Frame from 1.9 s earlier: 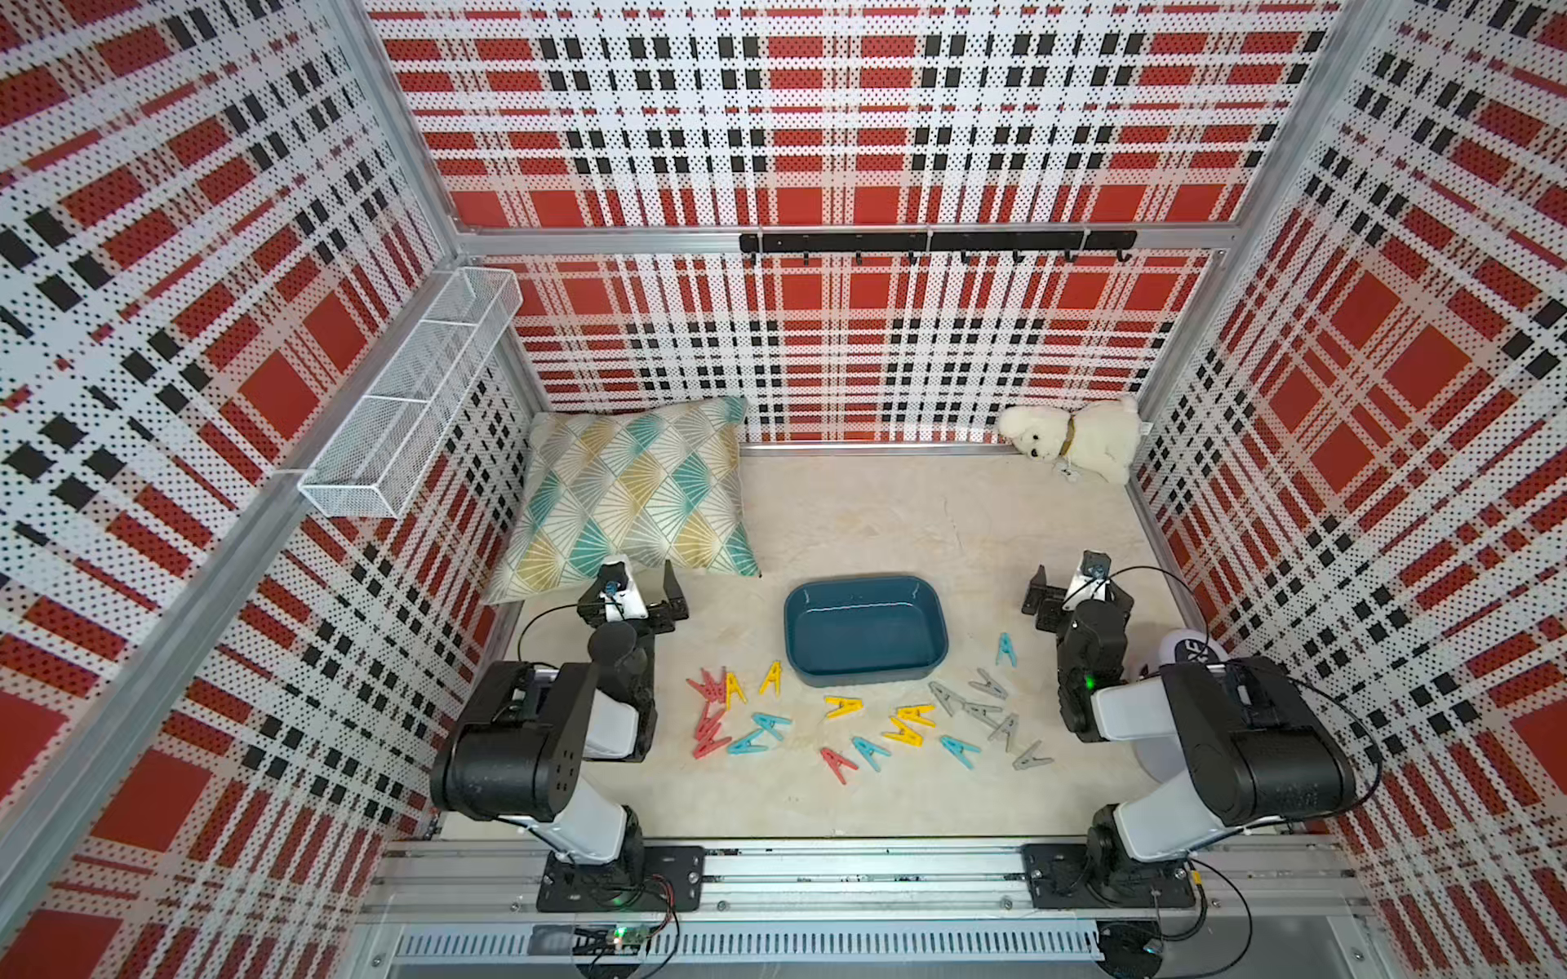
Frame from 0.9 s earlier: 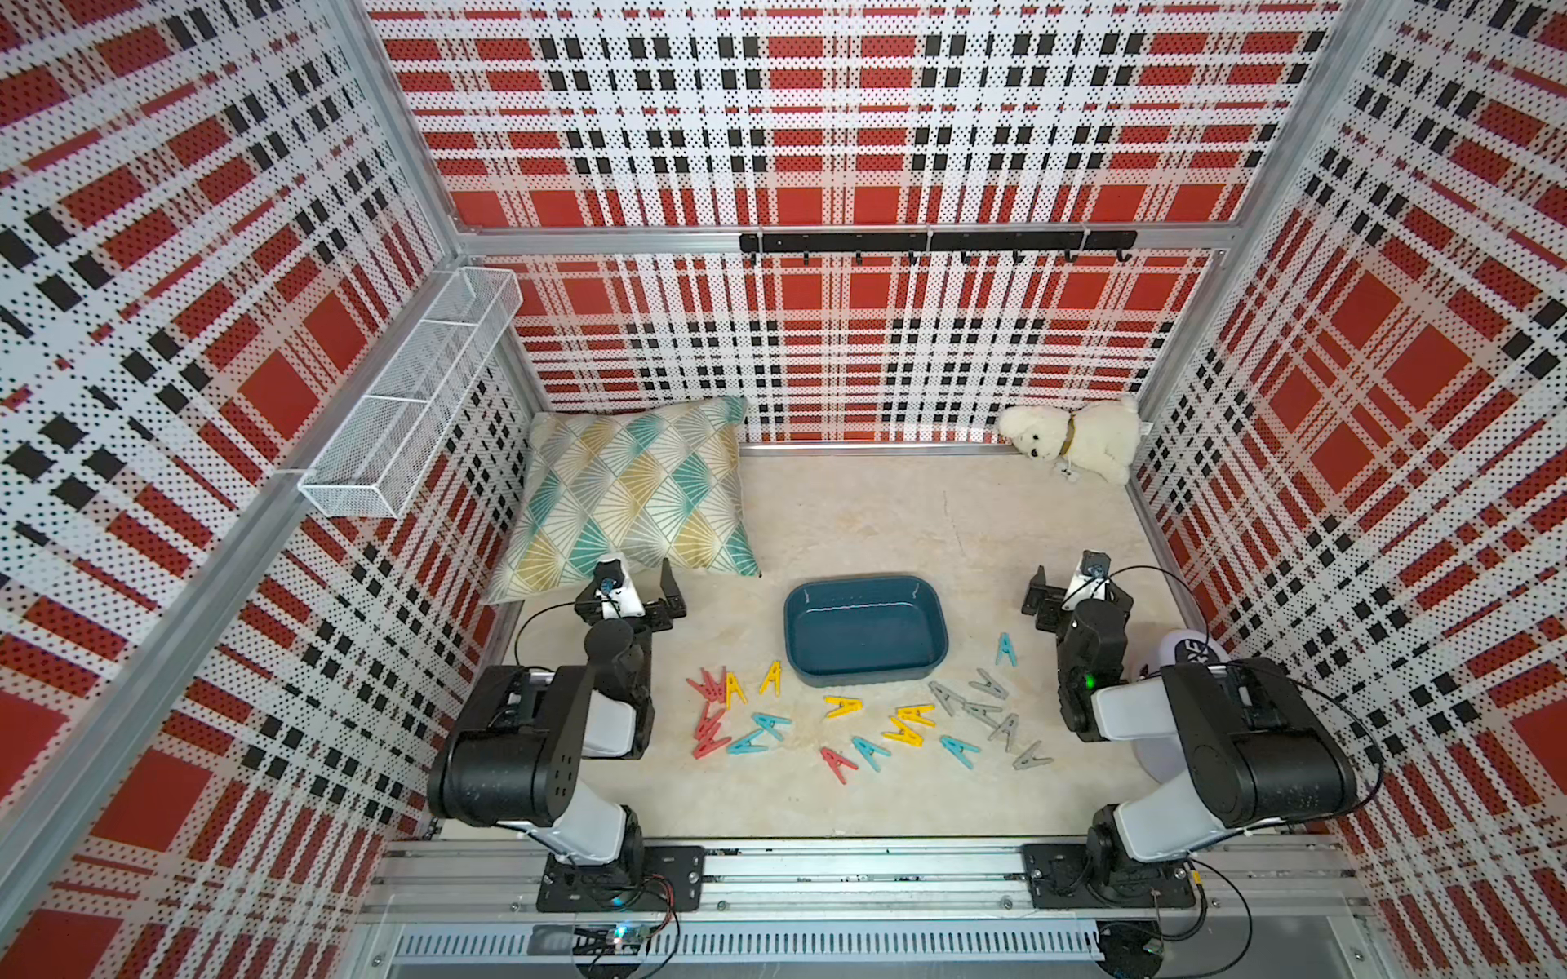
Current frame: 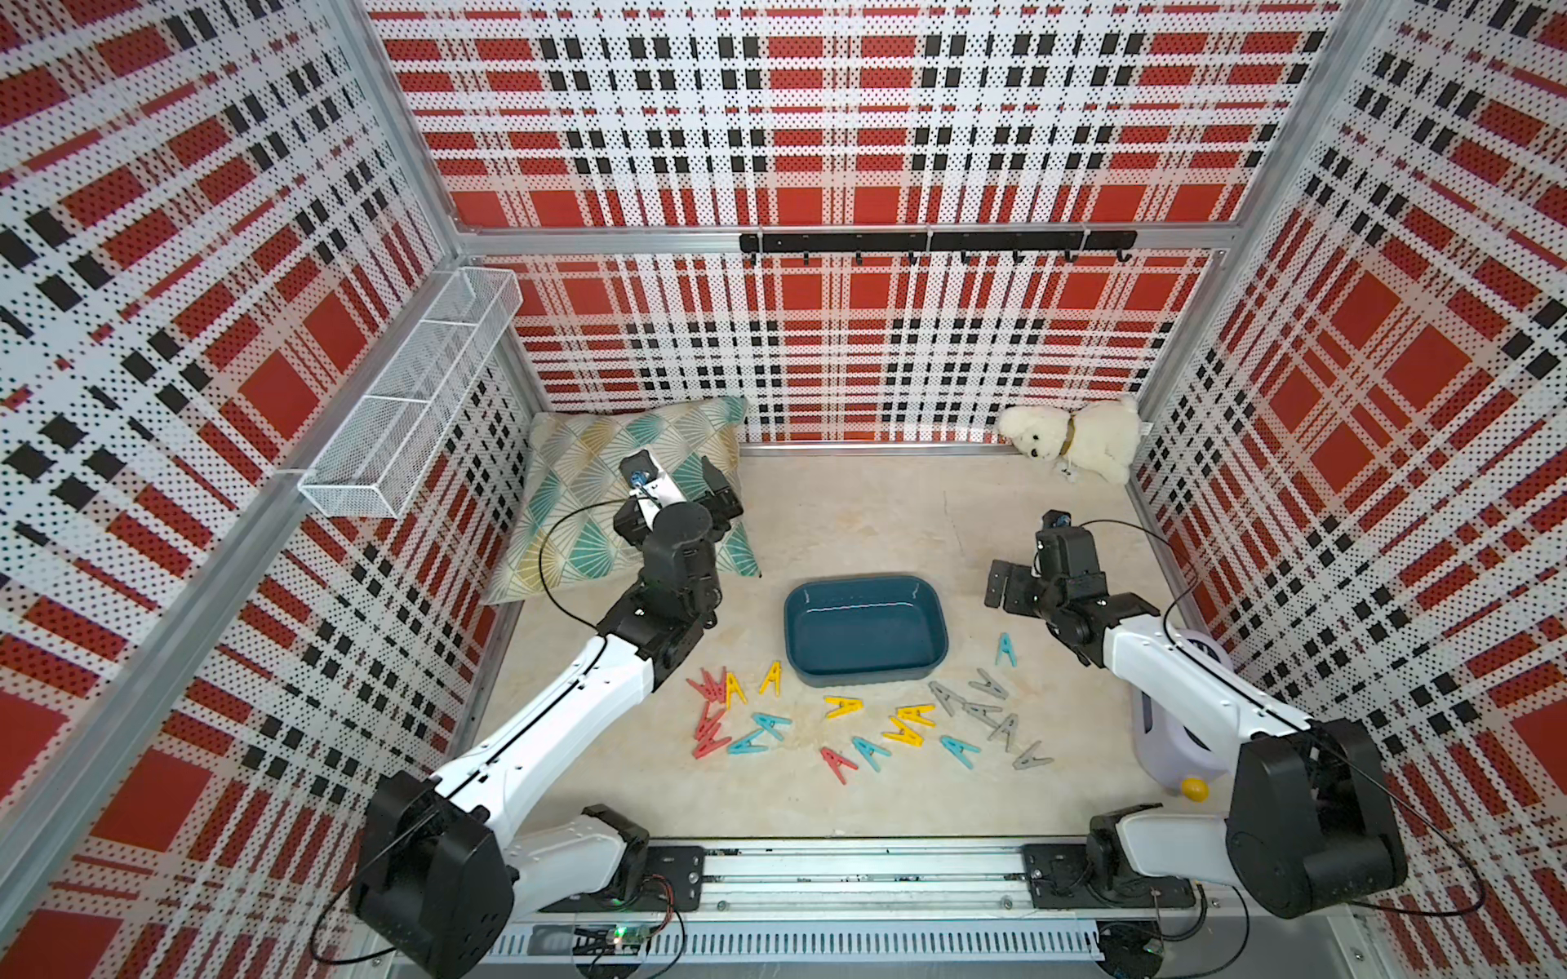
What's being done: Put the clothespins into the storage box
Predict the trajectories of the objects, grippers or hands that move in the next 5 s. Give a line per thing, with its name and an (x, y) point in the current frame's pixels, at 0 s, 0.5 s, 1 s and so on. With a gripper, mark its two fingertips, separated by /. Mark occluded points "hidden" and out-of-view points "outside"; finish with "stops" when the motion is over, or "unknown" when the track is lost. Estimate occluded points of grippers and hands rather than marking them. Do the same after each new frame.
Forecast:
robot's left gripper: (643, 491)/(708, 462) (648, 551)/(710, 523) (637, 562)/(698, 533) (637, 561)/(698, 532) (637, 561)/(698, 532) (637, 561)/(698, 532) (637, 561)/(698, 532) (645, 554)/(706, 526) (646, 549)/(707, 521) stops
robot's right gripper: (994, 577)/(1053, 588) (994, 633)/(1044, 647) (994, 650)/(1033, 660) (996, 652)/(1027, 660) (995, 652)/(1018, 656) (996, 651)/(1014, 655) (998, 648)/(1013, 651) (949, 595)/(966, 595) (884, 621)/(902, 618) (876, 615)/(894, 611) (870, 614)/(901, 607)

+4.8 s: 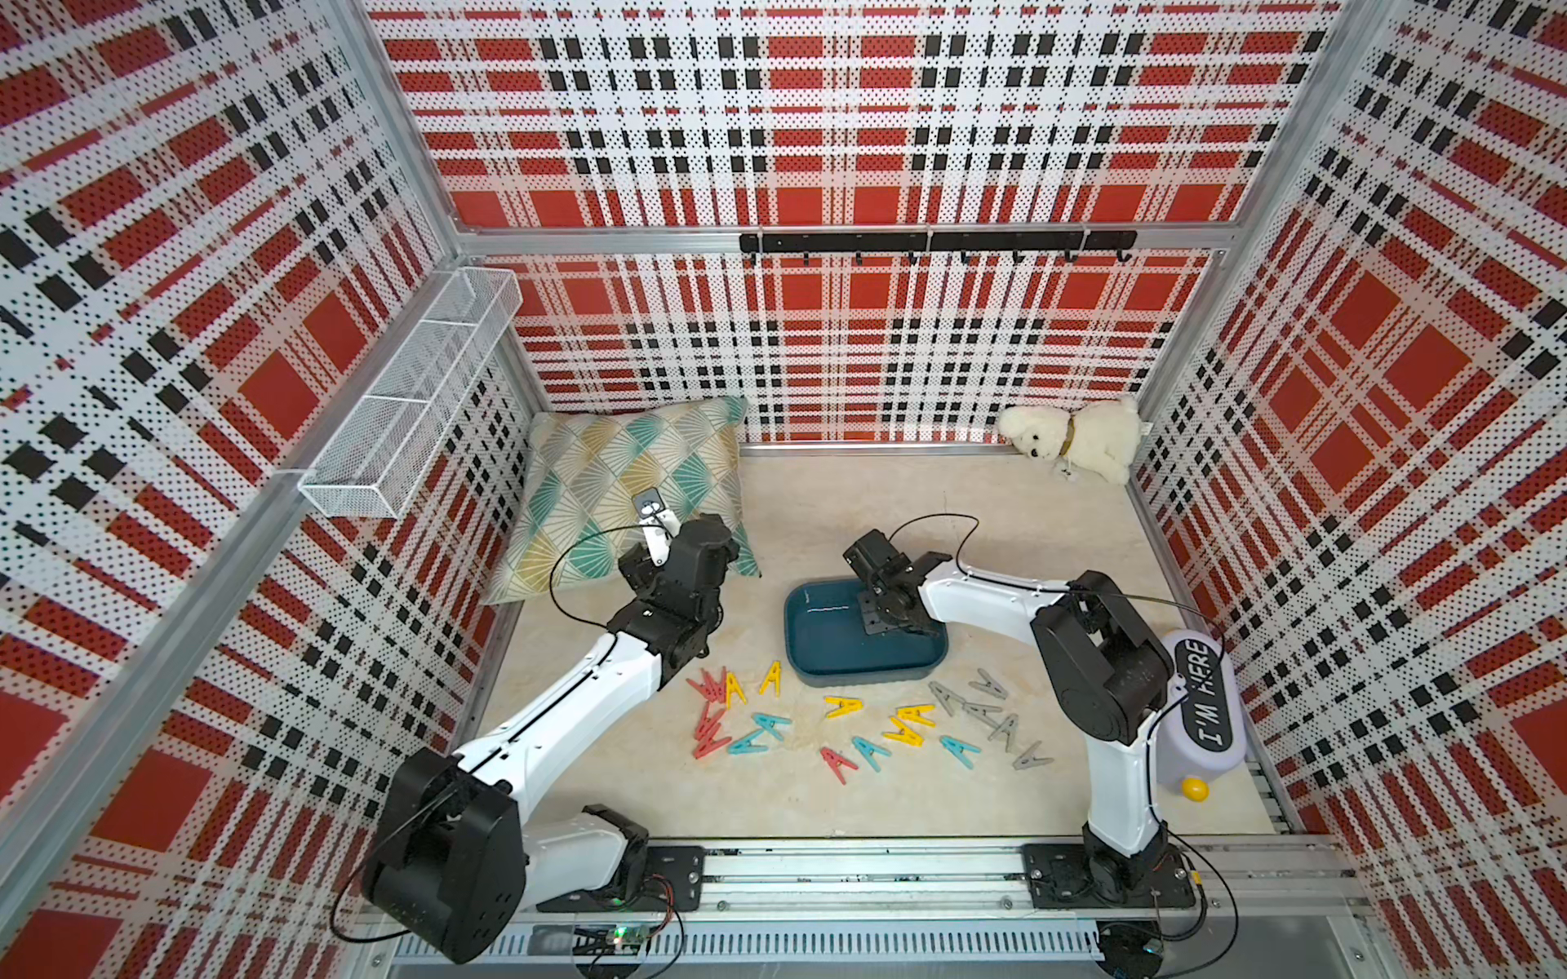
robot's right gripper: (873, 616)/(899, 610) (872, 581)/(913, 573) (977, 620)/(1023, 621) (977, 675)/(1020, 677) (971, 690)/(1015, 692) (974, 686)/(1010, 688) (970, 674)/(998, 674) (979, 685)/(1002, 685) (982, 684)/(999, 684) (967, 618)/(985, 618) (896, 586)/(913, 582)

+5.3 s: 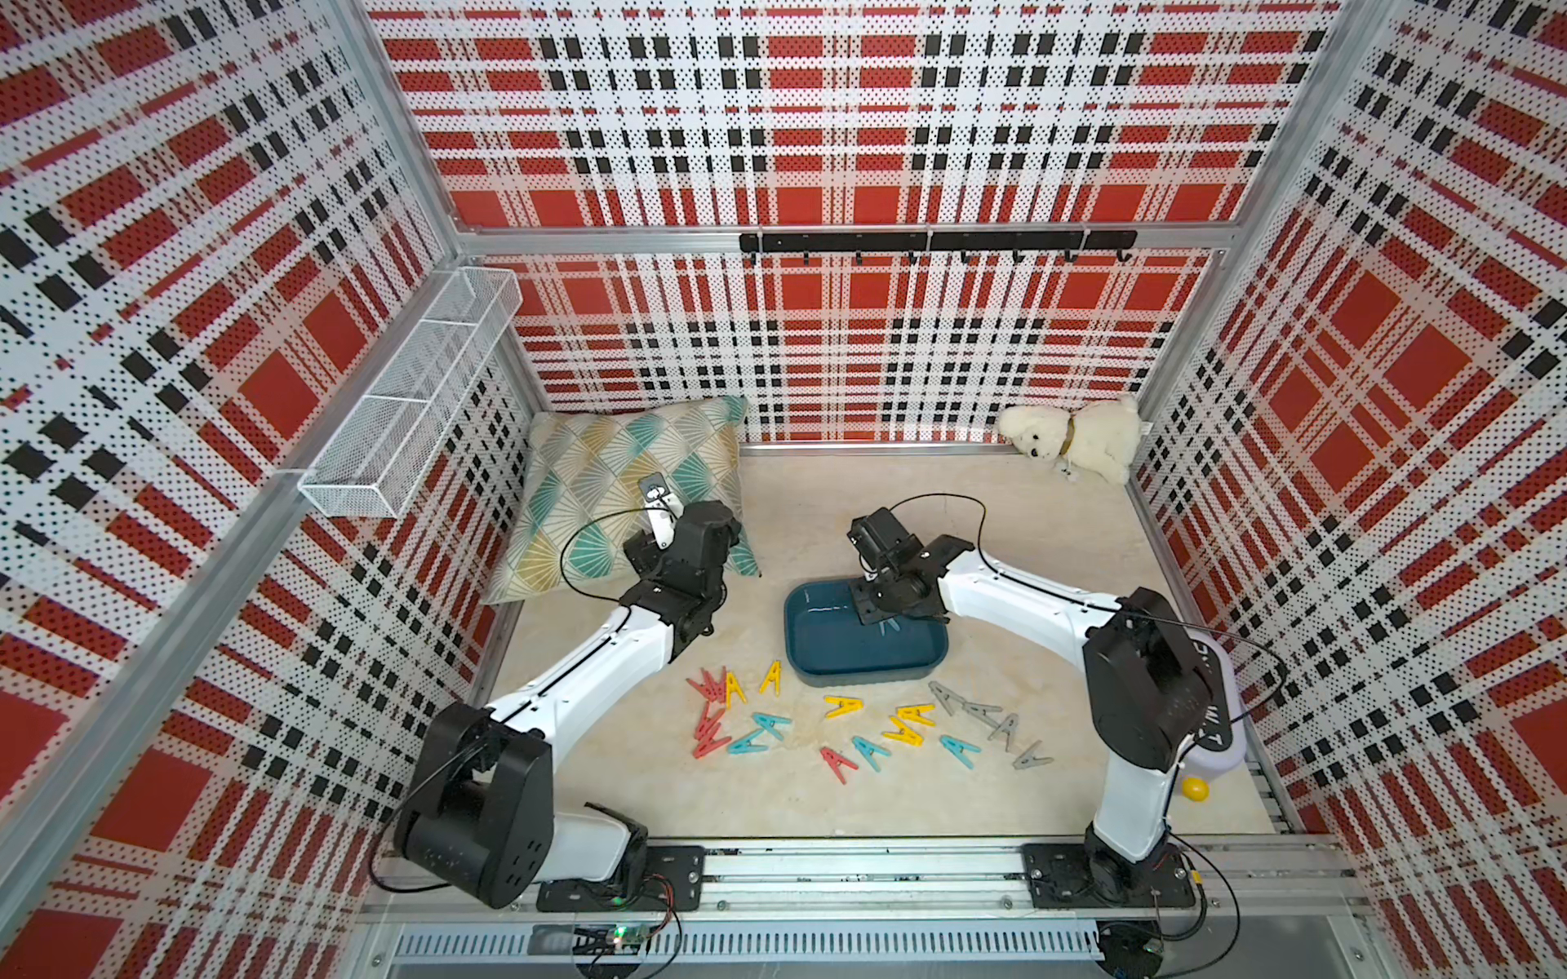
robot's right gripper: (862, 603)/(879, 599) (854, 613)/(870, 609) (855, 616)/(874, 611) (851, 614)/(877, 606) (928, 610)/(960, 607) (975, 698)/(1011, 699) (935, 697)/(969, 692) (937, 703)/(967, 697) (949, 691)/(973, 687) (963, 660)/(986, 660) (965, 665)/(991, 664)

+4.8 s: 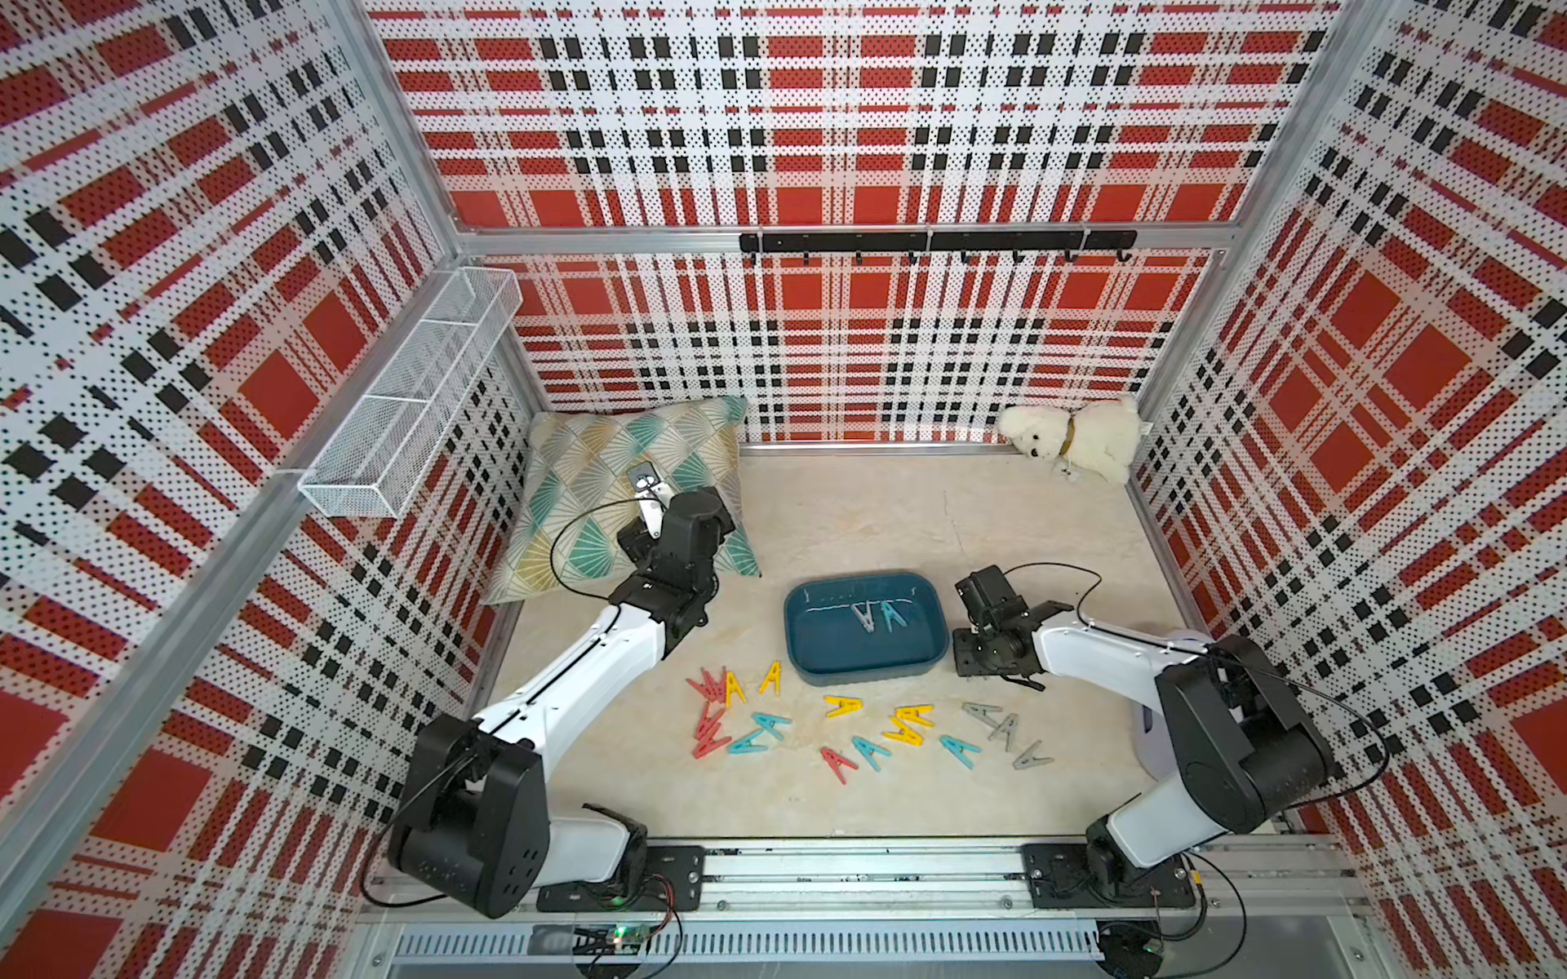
robot's right gripper: (961, 659)/(987, 658) (969, 668)/(989, 668) (980, 672)/(999, 671) (946, 570)/(965, 568) (836, 605)/(853, 598) (832, 624)/(849, 618) (864, 607)/(896, 597) (959, 665)/(999, 663) (959, 715)/(1000, 712) (971, 715)/(1009, 712) (971, 686)/(999, 684)

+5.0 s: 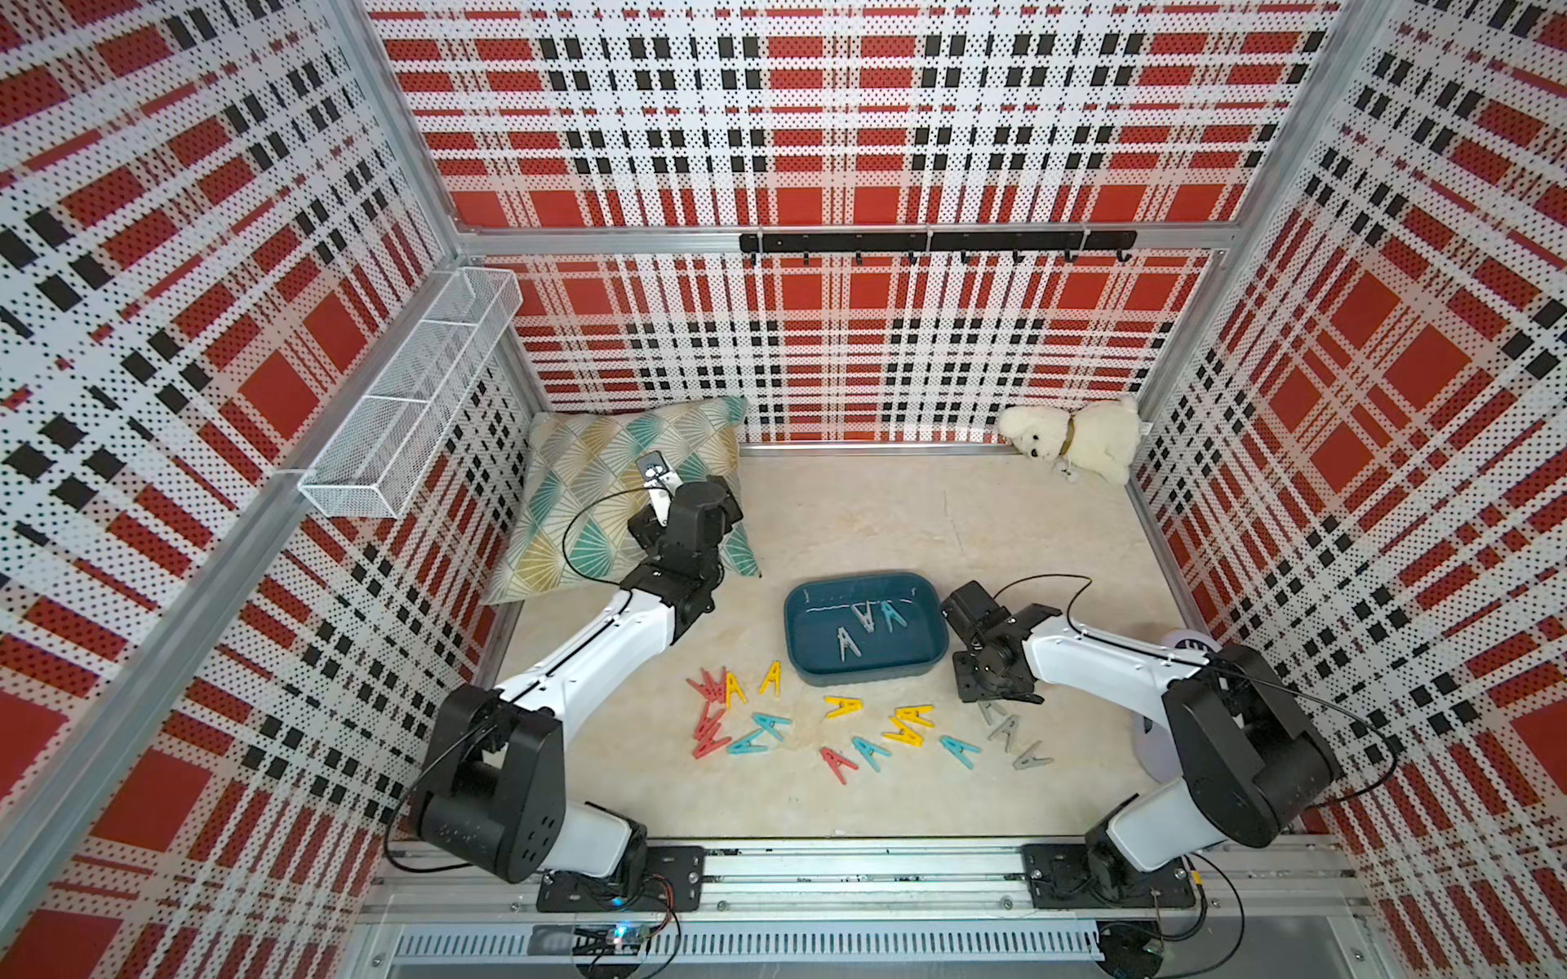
grey clothespin: (989, 707) (987, 710) (984, 710) (980, 696) (977, 673) hidden hidden (822, 618) stops
robot's right gripper: (971, 686)/(999, 684) (970, 699)/(1001, 696) (971, 702)/(988, 702) (966, 693)/(978, 693) (969, 664)/(981, 663) (937, 576)/(949, 574) (826, 606)/(836, 602) (812, 617)/(822, 614) (802, 617)/(823, 611) (834, 597)/(861, 590) (977, 658)/(1013, 663)

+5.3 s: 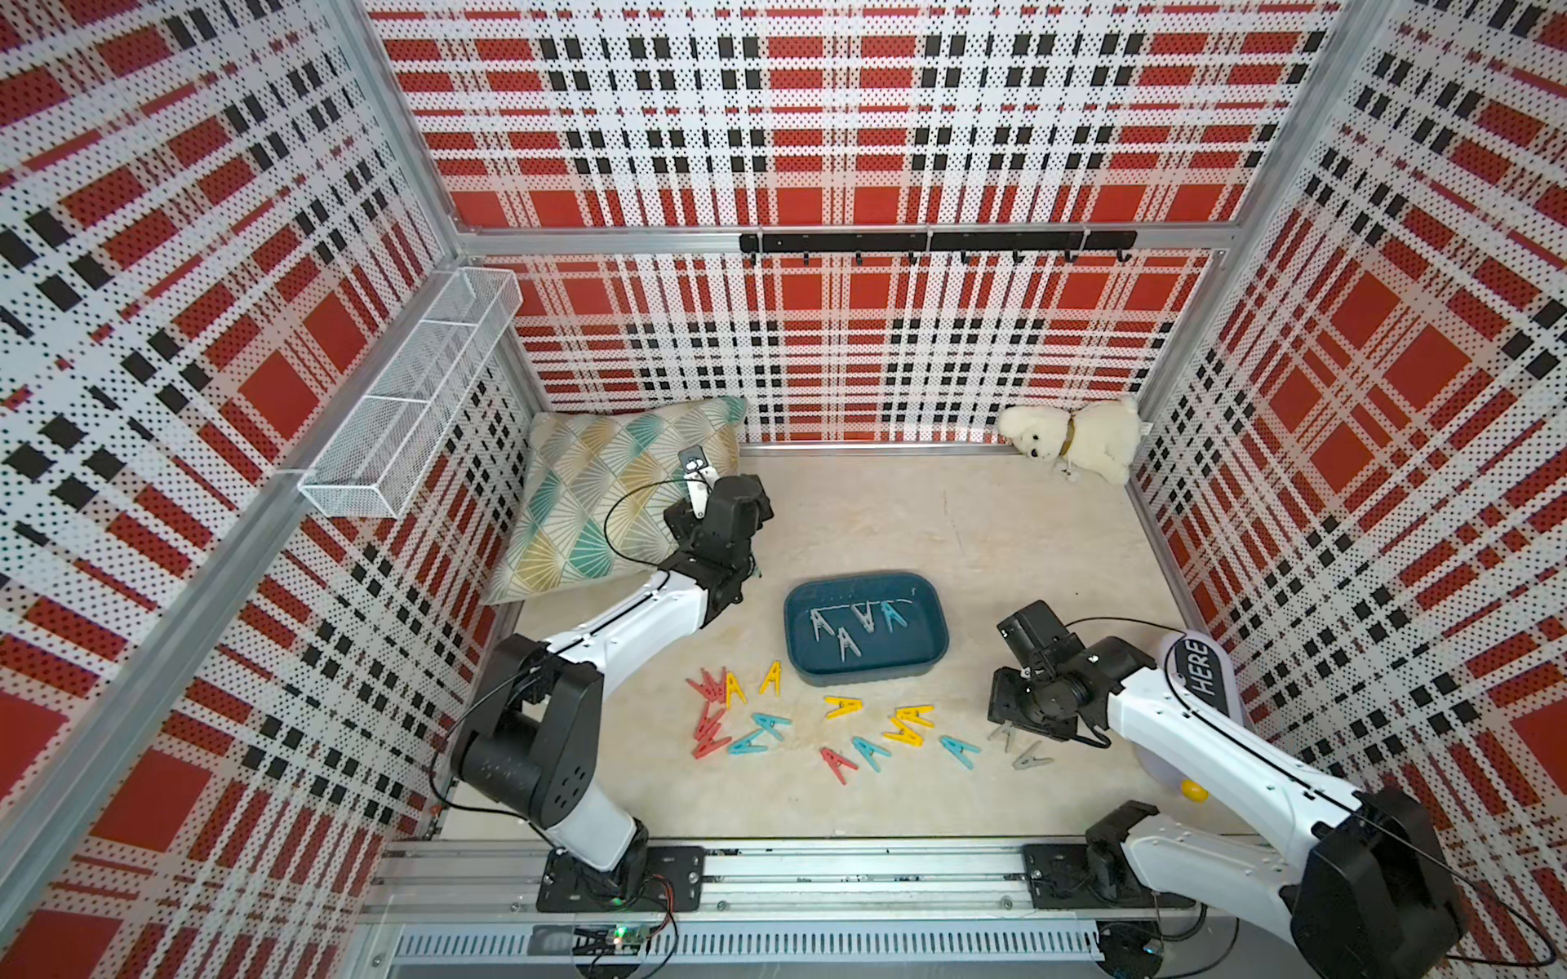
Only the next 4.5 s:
grey clothespin: (1004, 729) (1002, 726) (1000, 722) (999, 720) hidden hidden hidden hidden (837, 624) (837, 624)
robot's left gripper: (684, 501)/(742, 479) (674, 499)/(732, 475) (669, 503)/(726, 479) (671, 503)/(728, 479) (669, 503)/(726, 478) (667, 504)/(724, 480) (664, 506)/(722, 482) (659, 504)/(718, 479) (648, 499)/(706, 472) (648, 499)/(707, 472)
robot's right gripper: (993, 707)/(1031, 718) (993, 733)/(1025, 746) (998, 726)/(1017, 734) (990, 707)/(1005, 711) (984, 627)/(1000, 629) (913, 592)/(929, 592) (840, 604)/(854, 602) (833, 617)/(848, 614) (828, 616)/(846, 611) (827, 599)/(850, 594)

